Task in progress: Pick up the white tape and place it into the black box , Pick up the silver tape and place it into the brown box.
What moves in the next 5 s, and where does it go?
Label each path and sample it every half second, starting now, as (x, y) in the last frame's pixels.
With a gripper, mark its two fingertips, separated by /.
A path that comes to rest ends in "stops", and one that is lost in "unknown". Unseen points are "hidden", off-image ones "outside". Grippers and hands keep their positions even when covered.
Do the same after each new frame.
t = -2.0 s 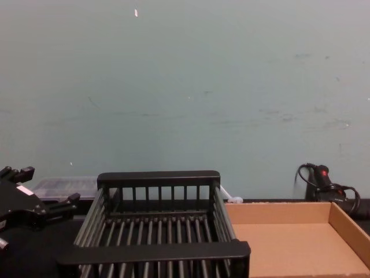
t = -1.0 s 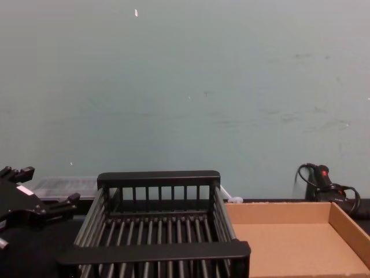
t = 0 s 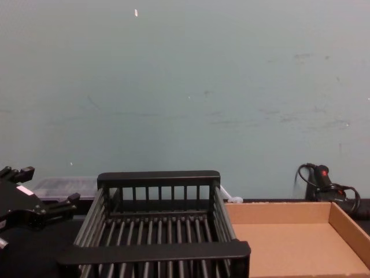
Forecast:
silver tape roll: hidden hidden hidden hidden hidden hidden hidden hidden (346, 238) (342, 248) (339, 257)
right gripper: outside outside outside outside outside outside outside outside (347, 221)/(359, 217) (340, 223)/(364, 218) (332, 224)/(368, 219)

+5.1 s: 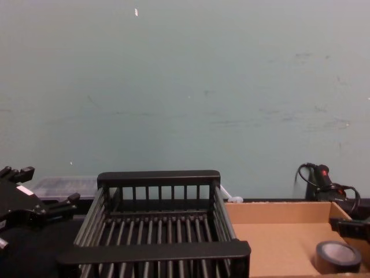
right gripper: (331, 224)/(369, 219) (327, 226)/(369, 220) (330, 225)/(369, 219) (343, 250)/(369, 242) outside outside outside outside outside outside outside

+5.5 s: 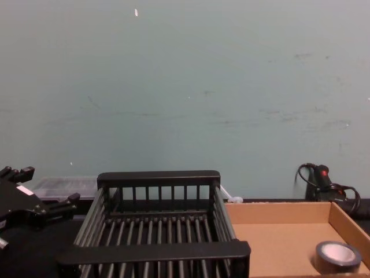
white tape roll: hidden hidden hidden hidden hidden hidden (320, 239) (301, 227) (269, 212) (242, 204) (224, 203)
right gripper: outside outside outside outside outside outside (329, 220)/(334, 215) (310, 208)/(315, 204) (279, 194)/(284, 190) (252, 186)/(257, 183) (234, 185)/(239, 182)

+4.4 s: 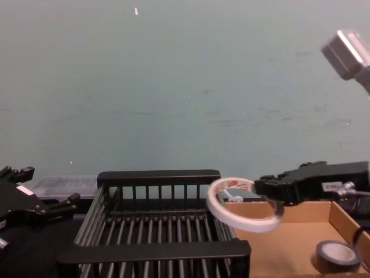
white tape roll: (245, 204) (228, 203) (210, 202) (196, 206) (194, 226) (192, 246) (190, 262) stops
right gripper: (255, 186)/(260, 183) (238, 186)/(243, 182) (221, 185)/(225, 181) (206, 185)/(213, 180) (201, 188)/(217, 177) (196, 191)/(222, 175) (198, 189)/(232, 169) (226, 172)/(262, 150) (253, 178)/(293, 155) (281, 191)/(323, 166) (309, 204)/(354, 178)

